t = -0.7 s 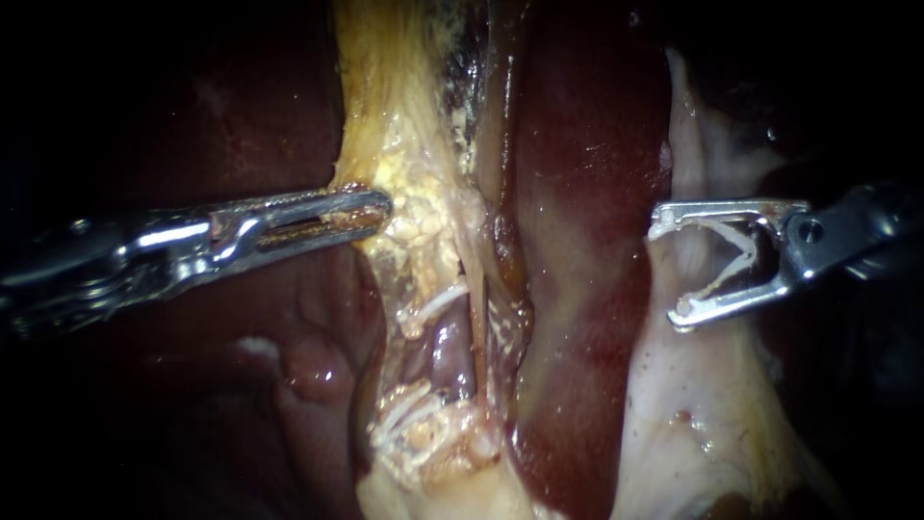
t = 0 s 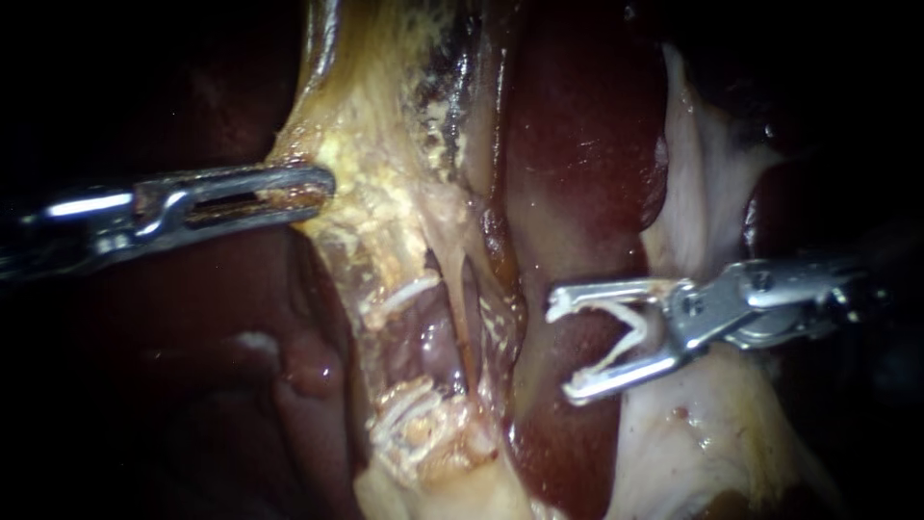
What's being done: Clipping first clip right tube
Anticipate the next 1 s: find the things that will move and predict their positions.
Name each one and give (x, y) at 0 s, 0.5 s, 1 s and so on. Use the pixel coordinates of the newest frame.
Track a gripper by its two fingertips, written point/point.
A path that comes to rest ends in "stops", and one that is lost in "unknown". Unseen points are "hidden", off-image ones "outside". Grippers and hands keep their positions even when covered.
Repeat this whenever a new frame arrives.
white surgical clip: (603, 338) (527, 360) (492, 361)
right gripper: (550, 298)/(567, 396) (482, 324)/(497, 413) (455, 322)/(461, 406)

